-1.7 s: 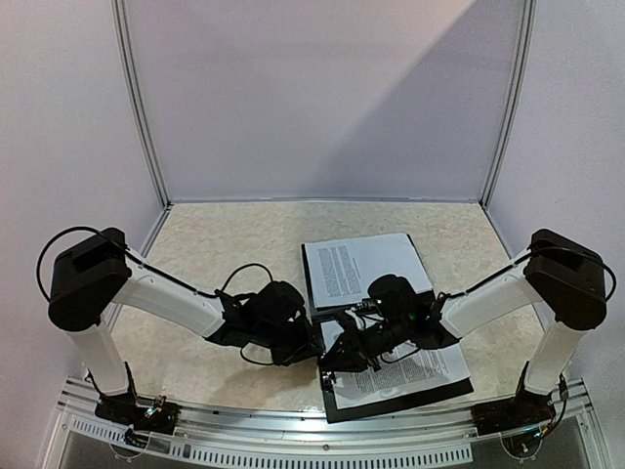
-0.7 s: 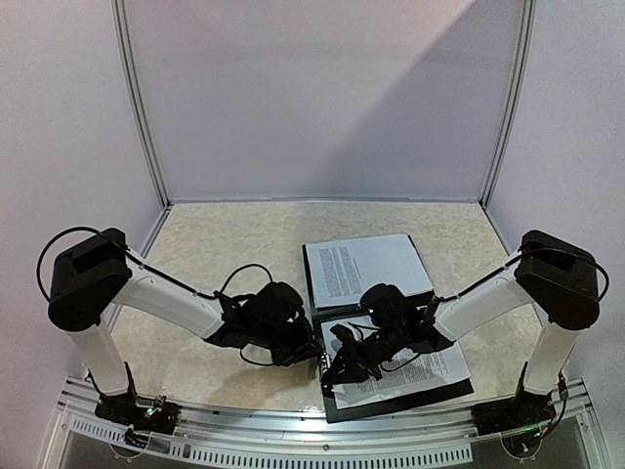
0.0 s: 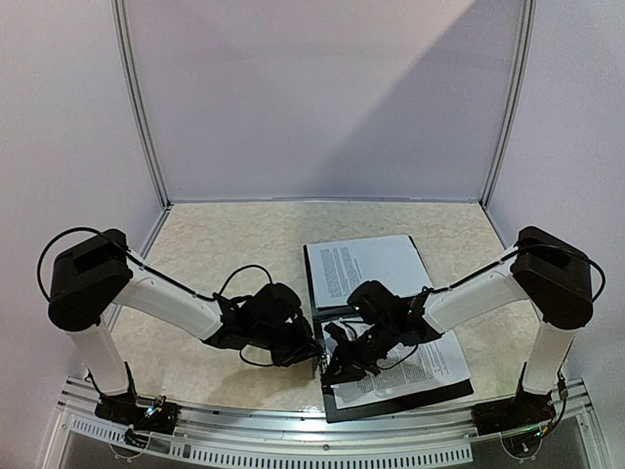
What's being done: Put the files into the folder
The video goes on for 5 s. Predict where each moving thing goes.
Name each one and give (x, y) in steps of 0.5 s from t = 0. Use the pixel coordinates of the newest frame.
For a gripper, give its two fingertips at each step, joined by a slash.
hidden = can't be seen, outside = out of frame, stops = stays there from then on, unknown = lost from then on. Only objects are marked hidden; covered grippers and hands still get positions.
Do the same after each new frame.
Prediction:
black clip folder: (379, 326) (380, 327) (381, 328) (382, 330) (383, 330) (383, 327) (383, 325) (381, 324) (380, 322) (370, 316) (373, 319)
printed paper sheet: (391, 358) (391, 358) (392, 359) (392, 359) (393, 359) (397, 354) (399, 351) (398, 350) (397, 349) (390, 340) (388, 339)
robot's right gripper: (324, 383)/(325, 384) (328, 384)/(329, 384) (330, 389)/(331, 389) (330, 388)/(332, 388) (331, 387)/(332, 387) (337, 385)/(338, 385) (343, 385)/(344, 385) (343, 388)/(345, 387) (340, 388)/(345, 387) (342, 380)/(348, 379) (341, 364)/(350, 364)

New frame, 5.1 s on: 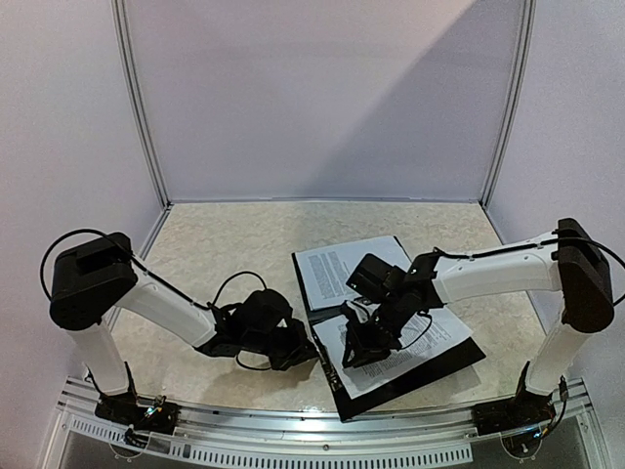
black clip folder: (381, 325) (378, 330) (366, 336) stops
printed paper sheet: (391, 344) (386, 347) (374, 356) (374, 357) (375, 357) (376, 357) (377, 357) (377, 357) (376, 357) stops
robot's left gripper: (317, 354)/(317, 354) (313, 355)/(313, 355) (268, 358)/(299, 344) (272, 380)/(306, 391) (307, 390)/(339, 403) (310, 390)/(343, 401) (304, 386)/(339, 396) stops
robot's right gripper: (344, 365)/(353, 365) (335, 357)/(345, 358) (395, 344)/(419, 345) (433, 349)/(467, 350) (439, 356)/(454, 357) (448, 365)/(454, 366) (450, 347)/(465, 348) (457, 366)/(469, 366) (448, 368)/(453, 369) (453, 369)/(453, 370) (453, 380)/(453, 380)

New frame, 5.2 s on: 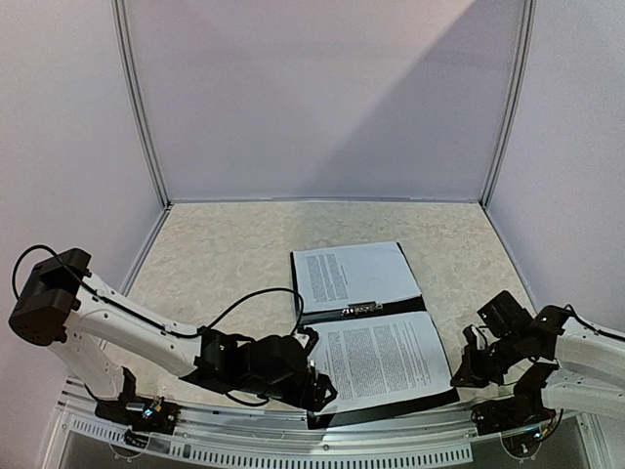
black clip folder: (366, 335) (371, 331) (375, 326) (379, 322) (384, 310) (388, 300) (388, 300) (385, 298) (373, 295) (358, 291) (358, 291)
printed paper sheet: (375, 362) (382, 356) (390, 350) (397, 345) (396, 332) (395, 322) (395, 322) (393, 320) (381, 316) (367, 311) (367, 311)
robot's left gripper: (301, 385)/(335, 394) (282, 380)/(320, 392) (288, 383)/(323, 396) (332, 376)/(365, 387) (323, 339)/(357, 342) (328, 340)/(360, 342) (325, 342)/(357, 345) (322, 343)/(356, 346) (310, 345)/(343, 349) (292, 319)/(329, 324) (265, 282)/(288, 279)
robot's right gripper: (452, 383)/(453, 383) (448, 362)/(467, 366) (438, 328)/(464, 330) (430, 325)/(457, 323) (430, 307)/(459, 306) (419, 305)/(447, 306) (425, 291)/(455, 293) (427, 301)/(458, 301) (403, 288)/(431, 291) (398, 274)/(428, 274) (351, 259)/(373, 264)

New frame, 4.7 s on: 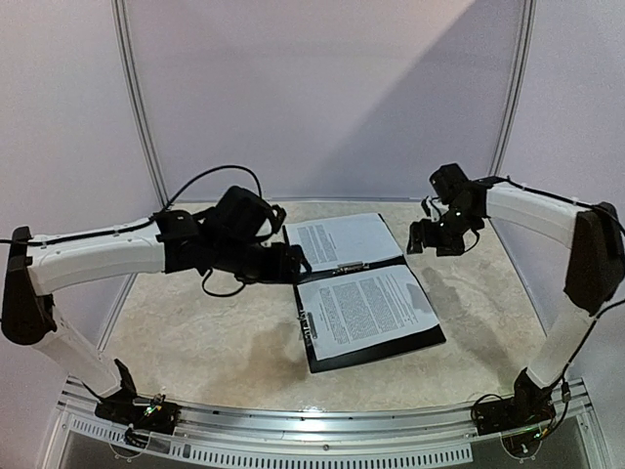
black clip folder: (358, 291) (358, 291) (358, 291) (358, 291) (355, 289) (349, 284) (347, 283) (355, 286) (360, 287) (363, 287) (367, 289)
robot's left gripper: (277, 274)/(310, 272) (272, 289)/(293, 287) (278, 298)/(294, 295) (279, 298)/(295, 295) (279, 300)/(295, 297) (291, 309)/(297, 308) (298, 315)/(299, 315) (304, 312)/(305, 312) stops
robot's right gripper: (407, 252)/(435, 254) (325, 285)/(342, 289) (295, 305)/(306, 310) (293, 316)/(300, 320) (299, 325)/(302, 327) (305, 331)/(307, 332) (305, 331)/(306, 332) (311, 334)/(313, 334) (315, 343)/(316, 343) (322, 344)/(322, 344) (316, 346)/(318, 346)

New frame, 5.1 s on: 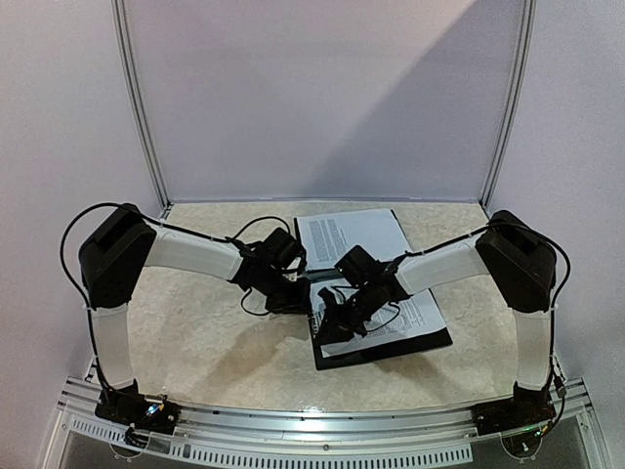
black clip folder: (367, 289) (367, 289) (365, 291) (362, 293) (352, 295) (331, 298) (315, 300) (310, 299) (305, 299) (293, 302) (282, 310)
printed paper sheet: (375, 312) (375, 312) (371, 312) (366, 312) (350, 313) (323, 316) (301, 319) (294, 320) (288, 322) (276, 321) (264, 323)
robot's left gripper: (307, 311)/(308, 311) (307, 311)/(308, 311) (282, 286)/(308, 288) (256, 307)/(289, 310) (253, 306)/(284, 304) (251, 362)/(275, 347) (262, 361)/(277, 342) (267, 354)/(282, 333) (270, 385)/(285, 364) (264, 348)/(264, 348) (232, 330)/(232, 330)
robot's right gripper: (316, 345)/(317, 346) (312, 350)/(319, 353) (346, 294)/(367, 303) (426, 313)/(449, 321) (401, 332)/(410, 340) (359, 357)/(359, 358) (326, 372)/(326, 372) (322, 373)/(322, 373) (318, 376)/(319, 376) (314, 377)/(317, 387) (324, 342)/(354, 348)

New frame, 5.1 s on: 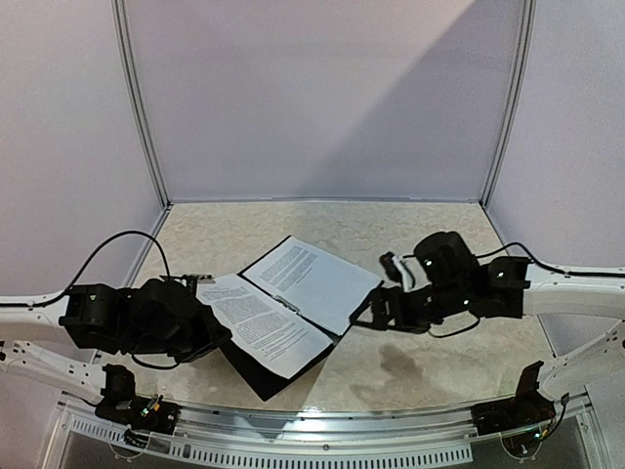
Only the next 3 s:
black clip folder: (280, 313) (308, 305) (338, 305) (355, 298) (363, 301) (361, 301) (337, 299)
printed paper sheet: (262, 323) (268, 311) (292, 308) hidden hidden hidden hidden
robot's left gripper: (231, 335)/(231, 335) (231, 309)/(231, 309) (247, 272)/(261, 275) (336, 233)/(374, 229) (387, 283)/(422, 288) (281, 262)/(324, 272) (232, 278)/(274, 288)
robot's right gripper: (350, 320)/(381, 324) (396, 310)/(433, 304) (394, 307)/(428, 306) (391, 296)/(421, 299) (433, 276)/(466, 283) (405, 297)/(436, 301) (367, 321)/(400, 321)

